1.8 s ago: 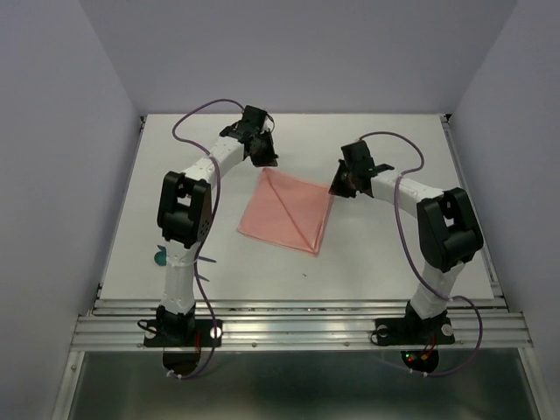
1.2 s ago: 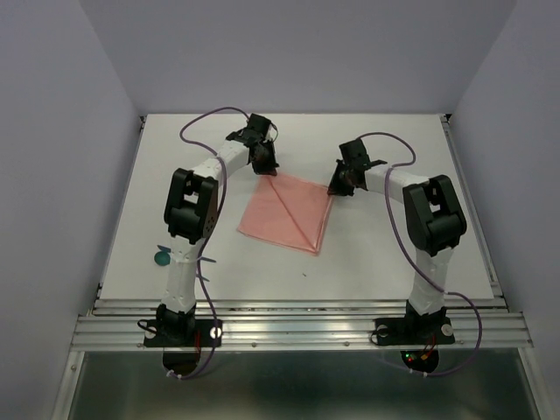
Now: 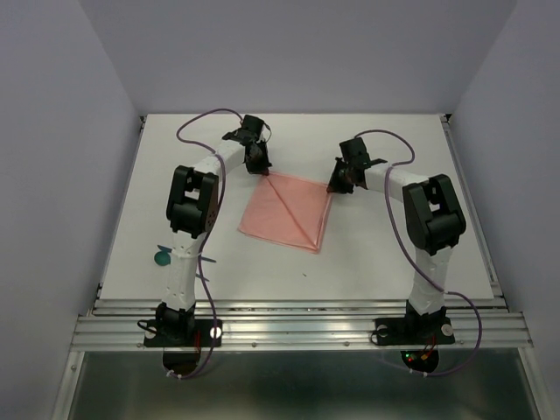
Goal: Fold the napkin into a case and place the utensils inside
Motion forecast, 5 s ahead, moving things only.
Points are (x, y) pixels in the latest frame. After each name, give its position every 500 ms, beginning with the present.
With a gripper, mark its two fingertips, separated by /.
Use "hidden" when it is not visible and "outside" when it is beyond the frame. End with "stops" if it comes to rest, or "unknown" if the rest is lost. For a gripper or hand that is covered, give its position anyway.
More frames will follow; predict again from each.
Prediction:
robot's left gripper: (268, 174)/(268, 174) (270, 164)/(270, 164) (278, 193)/(278, 193) (278, 194)/(278, 194) (288, 201)/(288, 201) (288, 201)/(288, 201) (287, 202)/(287, 202) (287, 203)/(287, 203) (285, 190)/(285, 190) (275, 188)/(275, 188) (275, 187)/(275, 187)
robot's right gripper: (329, 189)/(329, 189) (324, 189)/(324, 189) (311, 232)/(311, 232) (315, 237)/(315, 237) (308, 237)/(309, 237) (312, 248)/(312, 248) (311, 238)/(311, 238) (311, 237)/(311, 237) (296, 211)/(296, 211) (295, 217)/(295, 217) (299, 217)/(299, 217)

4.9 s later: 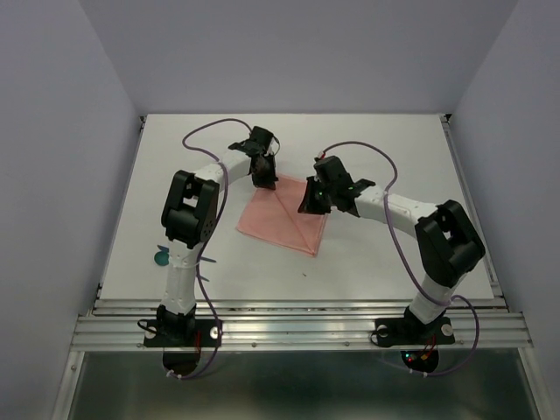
robot's left gripper: (274, 188)/(274, 188) (274, 185)/(274, 185) (273, 168)/(273, 168) (266, 175)/(266, 175) (267, 176)/(267, 176) (266, 172)/(266, 172) (271, 173)/(271, 173) (272, 173)/(272, 173) (291, 162)/(291, 162) (301, 219)/(305, 219) (304, 236)/(317, 241)
robot's right gripper: (298, 212)/(298, 212) (305, 236)/(305, 236) (299, 218)/(299, 218) (298, 223)/(298, 223) (298, 223)/(298, 223) (298, 223)/(298, 223) (298, 223)/(298, 223) (303, 219)/(304, 219) (344, 190)/(350, 193) (354, 203)/(365, 210) (349, 204)/(360, 211)

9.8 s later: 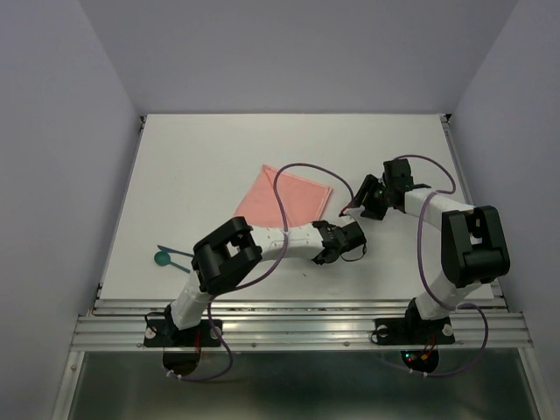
pink cloth napkin: (282, 208) (281, 208) (281, 207) (281, 207) (281, 210) (282, 212) (280, 210) (278, 209) (281, 209) (294, 210) (317, 206)
robot's left gripper: (304, 245)/(310, 251) (305, 245)/(309, 249) (307, 242)/(307, 242) (310, 248)/(310, 248) (311, 252)/(311, 252) (310, 247)/(310, 247) (307, 241)/(307, 241) (308, 239)/(308, 239) (308, 237)/(308, 237) (320, 227)/(320, 227) (337, 217)/(337, 217)
robot's right gripper: (348, 206)/(359, 213) (348, 206)/(359, 214) (348, 206)/(360, 214) (339, 202)/(351, 209) (319, 200)/(328, 205) (318, 200)/(325, 205) (316, 198)/(324, 204) (314, 200)/(318, 203) (315, 202)/(315, 202) (324, 189)/(324, 189) (347, 176)/(347, 176)

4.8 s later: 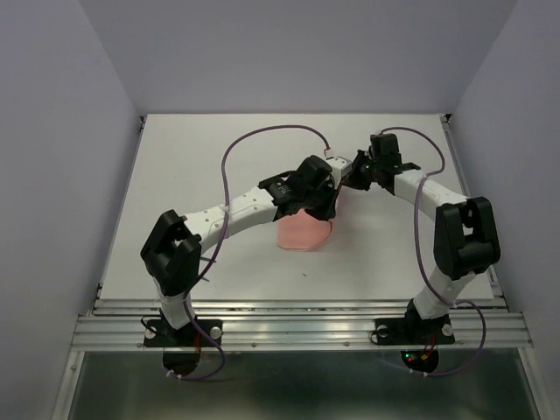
pink cloth napkin: (310, 213) (332, 194) (349, 195) (387, 192) (424, 184) (423, 196) (390, 207) (385, 192) (396, 173) (411, 191) (367, 221)
robot's left gripper: (334, 215)/(334, 215) (338, 219)/(338, 219) (349, 215)/(349, 215) (392, 213)/(392, 213) (429, 211)/(429, 211) (431, 226)/(431, 226) (373, 218)/(373, 218) (356, 204)/(356, 204) (408, 198)/(408, 198) (408, 219)/(408, 219) (342, 228)/(342, 228)
robot's right gripper: (339, 180)/(339, 180) (355, 168)/(355, 168) (371, 164)/(371, 164) (405, 156)/(405, 156) (443, 142)/(443, 142) (444, 156)/(444, 156) (377, 172)/(377, 172) (358, 158)/(358, 158) (428, 137)/(428, 137) (417, 156)/(417, 156) (337, 189)/(337, 189)

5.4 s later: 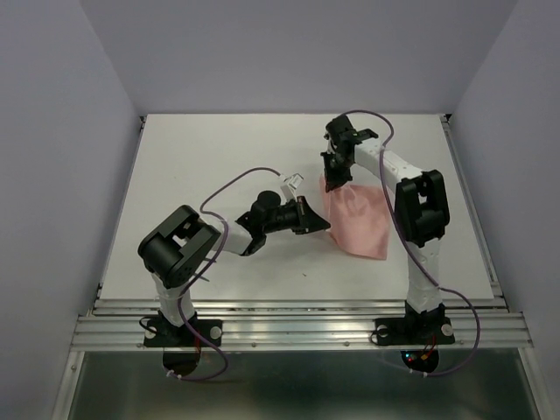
pink cloth napkin: (357, 219) (347, 220) (338, 214) (329, 208) (320, 209) (316, 210) stops
robot's left gripper: (330, 225)/(330, 225) (318, 233)/(318, 233) (314, 246)/(322, 244) (274, 223)/(283, 221) (236, 218)/(245, 211) (231, 223)/(240, 216) (233, 216)/(237, 213) (257, 198)/(257, 198) (265, 198)/(265, 198) stops
robot's right gripper: (329, 188)/(329, 188) (317, 195)/(317, 195) (308, 182)/(308, 182) (307, 181)/(307, 181) (292, 190)/(292, 190) (267, 207)/(275, 202) (271, 208)/(278, 204) (284, 189)/(291, 188) (274, 193)/(281, 191) (272, 193)/(276, 192) (273, 193)/(273, 193)

